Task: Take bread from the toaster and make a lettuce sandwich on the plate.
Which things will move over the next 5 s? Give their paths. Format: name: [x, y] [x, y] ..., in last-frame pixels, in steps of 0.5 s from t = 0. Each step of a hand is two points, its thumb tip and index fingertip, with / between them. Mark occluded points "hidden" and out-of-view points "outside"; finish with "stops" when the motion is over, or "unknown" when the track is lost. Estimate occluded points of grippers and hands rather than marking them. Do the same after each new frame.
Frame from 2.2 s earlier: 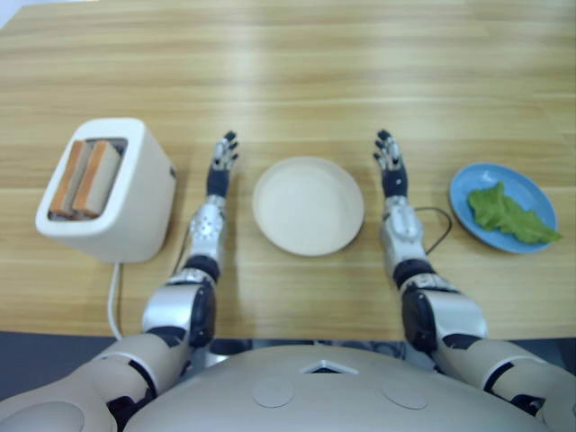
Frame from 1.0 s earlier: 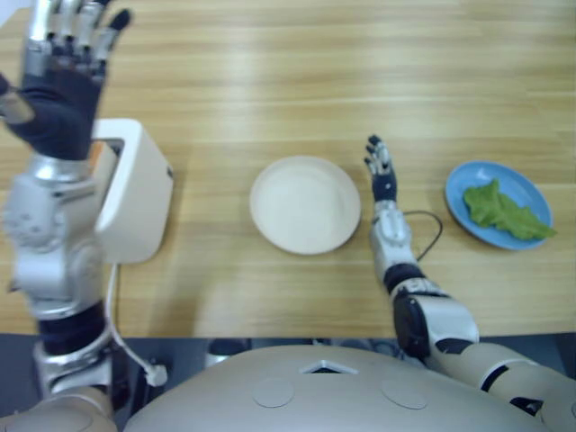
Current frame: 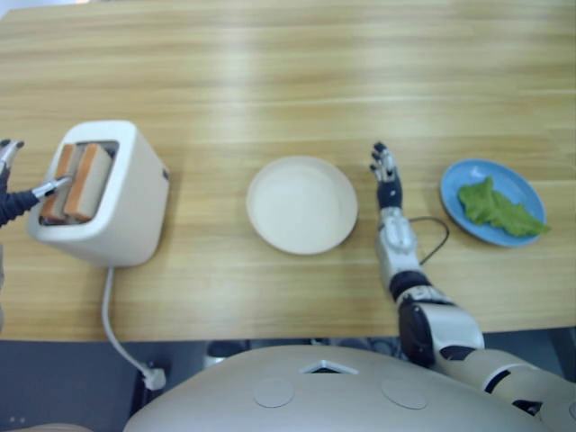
slice of bread: [66, 185] [61, 184] [75, 182] [63, 179] [44, 143] [39, 70] [225, 84] [307, 174] [304, 197] [314, 205] [314, 205]
slice of bread: [90, 183] [90, 183] [98, 180] [95, 181] [97, 178] [99, 175] stops
left robot hand: [71, 179]/[23, 143] [66, 189]/[19, 156] [80, 193]/[47, 163] [61, 186]/[42, 169] [45, 161]/[26, 146] outside [164, 72]/[171, 56] [293, 151]/[290, 140] [300, 175]/[297, 162] [310, 175]/[305, 148] [294, 161]/[290, 104]
right robot hand: [388, 157]/[379, 143] [392, 159]/[382, 146] [393, 162]/[384, 149] [394, 163]/[385, 150] [394, 165]/[385, 152] [394, 166]/[385, 153] [391, 164]/[383, 150] [395, 161]/[387, 149] [399, 162]/[392, 150] [403, 161]/[395, 148] [413, 161]/[409, 147]

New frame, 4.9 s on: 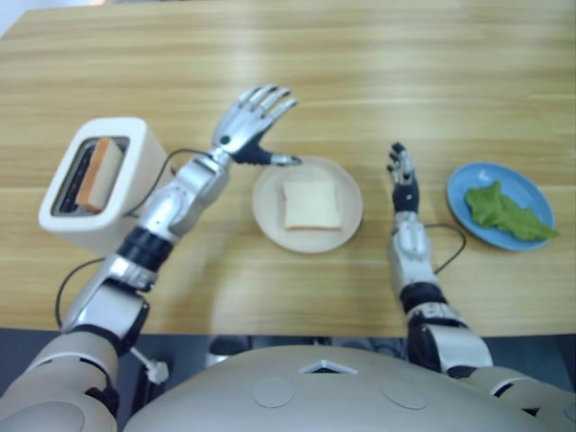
green lettuce leaf: [505, 213] [506, 213] [507, 213] [511, 213] [510, 208] [487, 180] [440, 155] [341, 164] [317, 192] [310, 202] [308, 200]
blue plate: [501, 207] [502, 207] [503, 207] [508, 210] [512, 213] [509, 212] stops
left robot hand: [301, 161]/[296, 101] [270, 159]/[265, 117] [238, 158]/[235, 134] [233, 160]/[229, 140] [233, 163]/[229, 143] [234, 166]/[229, 146] [235, 167]/[231, 149] [240, 167]/[235, 150] [243, 169]/[238, 152] [246, 170]/[241, 153] [248, 171]/[242, 155]
right robot hand: [405, 157]/[397, 144] [447, 181]/[458, 158] [489, 205]/[520, 172] [507, 218]/[526, 192] [513, 220]/[517, 203] [496, 190]/[499, 170] [453, 162]/[455, 142] [353, 167]/[353, 150] [327, 194]/[327, 179] [319, 205]/[317, 189] [317, 210]/[313, 193]

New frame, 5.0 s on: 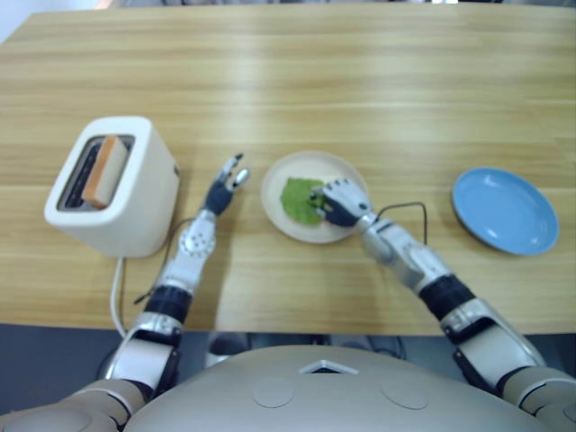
slice of bread: [104, 172] [104, 172] [103, 173] [100, 175] [95, 176] [93, 175] [80, 151] [136, 140] [242, 149] [308, 159] [316, 169]
left robot hand: [248, 171]/[242, 155] [247, 172]/[242, 156] [212, 150]/[215, 109] [127, 152]/[111, 101] [103, 184]/[68, 145] [103, 196]/[74, 168] [75, 152]/[48, 125] [124, 126]/[97, 103] [227, 129]/[207, 116] [293, 136]/[276, 127] [302, 147]/[286, 138]
right robot hand: [317, 210]/[313, 193] [326, 207]/[329, 166] [359, 184]/[370, 132] [367, 186]/[381, 139] [364, 194]/[380, 151] [365, 197]/[381, 153] [365, 199]/[381, 156] [383, 190]/[404, 148] [411, 175]/[441, 134] [415, 172]/[446, 130] [380, 187]/[403, 143]

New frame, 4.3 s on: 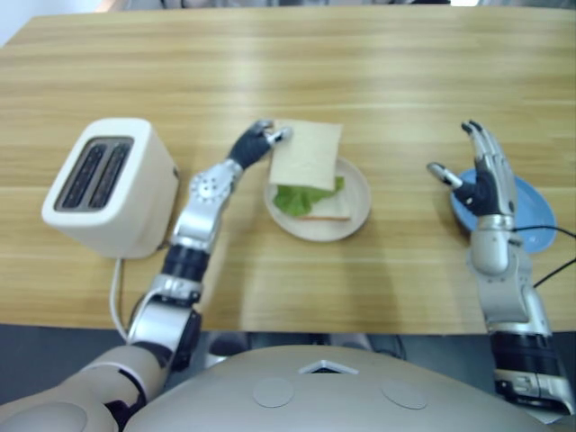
slice of bread: [322, 196] [325, 197] [328, 198] [330, 199] [316, 204] [301, 209] [296, 213] [299, 216] [301, 220] [304, 216] [303, 185]
slice of bread: [305, 155] [313, 165] [320, 175] [328, 185] [314, 190] [301, 196] [297, 200] [299, 202] [300, 205] [303, 202] [302, 171]
green lettuce leaf: [306, 193] [308, 193] [310, 194] [311, 195] [300, 198] [288, 200] [284, 202] [285, 205] [286, 207] [289, 203] [291, 174]
beige plate: [318, 196] [320, 197] [323, 197] [325, 198] [313, 201] [301, 204] [297, 207] [298, 210] [298, 213] [302, 209] [302, 178]
left robot hand: [290, 131]/[273, 123] [298, 143]/[282, 134] [307, 154]/[291, 144] [316, 165]/[301, 154] [309, 164]/[296, 152] [302, 162]/[291, 149] [284, 179]/[276, 167] [257, 208]/[255, 197] [230, 236]/[234, 227] [240, 250]/[246, 239] [256, 223]/[261, 212]
right robot hand: [428, 166]/[464, 125] [394, 181]/[421, 138] [359, 196]/[378, 150] [325, 211]/[335, 163] [312, 225]/[318, 178] [299, 240]/[300, 193] [311, 255]/[309, 215] [341, 270]/[336, 241] [371, 285]/[362, 268] [349, 291]/[338, 280] [333, 240]/[325, 230]

